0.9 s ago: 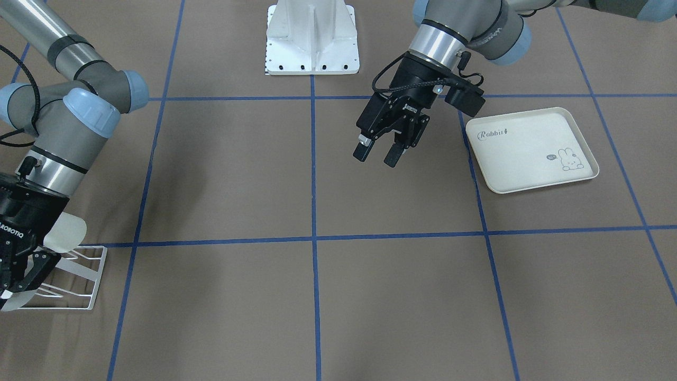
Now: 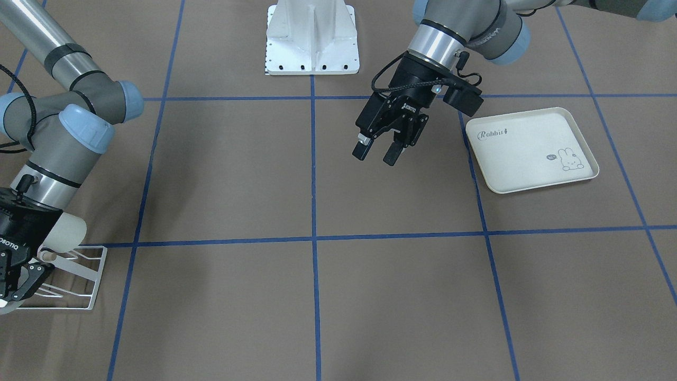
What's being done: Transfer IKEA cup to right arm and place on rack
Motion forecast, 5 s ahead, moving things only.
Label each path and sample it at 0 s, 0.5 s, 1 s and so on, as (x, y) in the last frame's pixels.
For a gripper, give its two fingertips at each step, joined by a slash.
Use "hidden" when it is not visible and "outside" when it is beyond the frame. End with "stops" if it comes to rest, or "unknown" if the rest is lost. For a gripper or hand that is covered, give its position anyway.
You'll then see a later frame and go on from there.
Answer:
pale blue-grey IKEA cup: (2, 291) (1, 292) (0, 292) (11, 293) (27, 294) stops
robot's left gripper: (387, 163)/(359, 157) (387, 163)/(359, 157) (391, 163)/(364, 157) (391, 161)/(364, 155) (389, 155)/(362, 148) (408, 158)/(378, 149) (482, 177)/(443, 175) (565, 182)/(518, 183) (615, 171)/(567, 167) (640, 155)/(594, 147) outside/(636, 139)
robot's right gripper: outside outside outside (13, 315)/outside (29, 313)/outside outside outside outside outside outside outside

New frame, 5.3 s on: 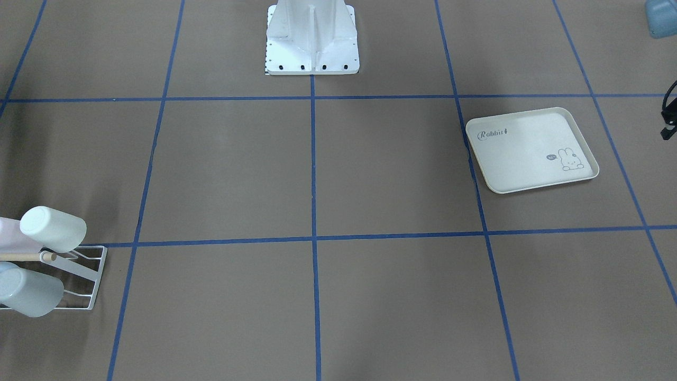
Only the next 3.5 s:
robot's left gripper: outside/(667, 136) outside outside outside outside outside outside outside

